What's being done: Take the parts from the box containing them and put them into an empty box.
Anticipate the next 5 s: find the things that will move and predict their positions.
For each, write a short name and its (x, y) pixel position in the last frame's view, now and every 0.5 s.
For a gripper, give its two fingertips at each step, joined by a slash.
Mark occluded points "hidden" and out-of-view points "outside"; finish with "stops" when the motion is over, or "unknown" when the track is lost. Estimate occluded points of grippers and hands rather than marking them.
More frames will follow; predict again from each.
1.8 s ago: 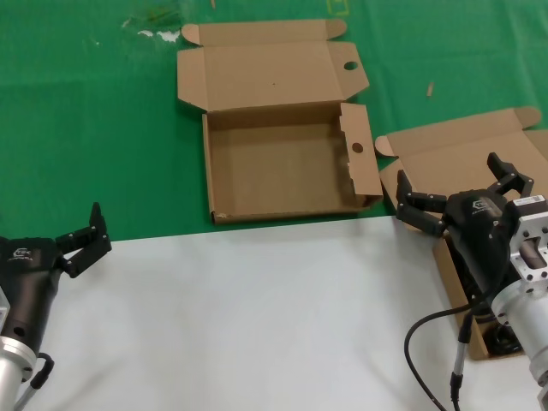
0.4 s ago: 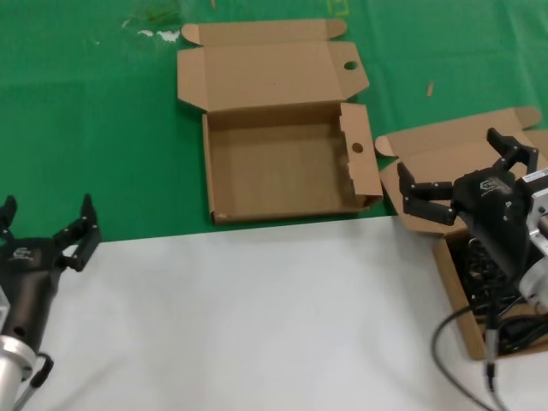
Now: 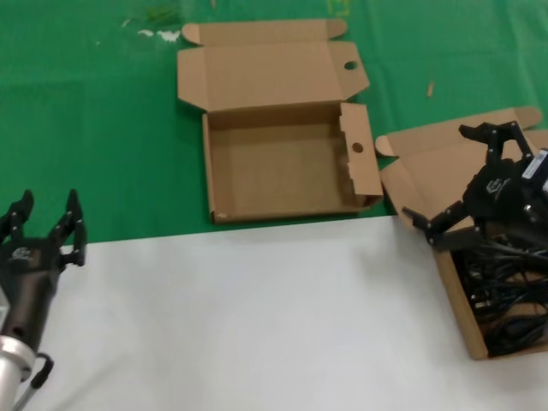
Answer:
bundled black power cord: (522, 259) (522, 259) (522, 259) (522, 259) (522, 259) (518, 259) (500, 225) (367, 148) (296, 153) (273, 162) (271, 159)
robot's left gripper: (23, 195)/(72, 194) (41, 191)/(57, 191) (46, 191)/(52, 191) stops
robot's right gripper: (405, 213)/(459, 134) (494, 273)/(504, 183) (517, 281)/(514, 198) (518, 284)/(514, 210) (523, 287)/(522, 240) (518, 278)/(518, 260) (501, 230)/(500, 218) (365, 141)/(363, 128) (292, 152)/(289, 141) (276, 164)/(273, 153) (279, 167)/(275, 151)

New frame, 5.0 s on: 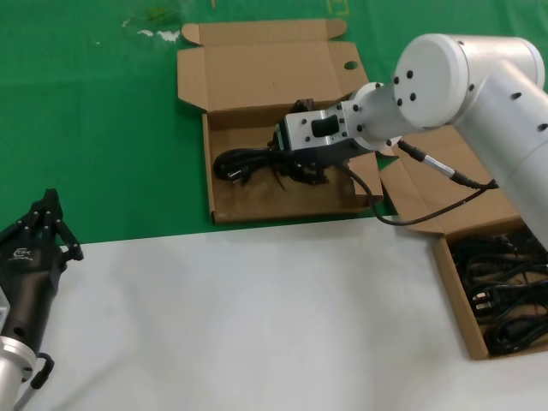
robot's left gripper: (46, 191)/(52, 191) (46, 191)/(52, 191) (44, 191)/(53, 191) (32, 193)/(64, 192) (15, 197)/(78, 196) outside/(89, 201) outside/(93, 204) stops
robot's right gripper: (279, 167)/(275, 151) (271, 170)/(272, 126) (263, 191)/(275, 120) (245, 190)/(279, 103) (254, 172)/(311, 95) (294, 158)/(368, 102) (359, 163)/(443, 132) (402, 177)/(489, 161) stops

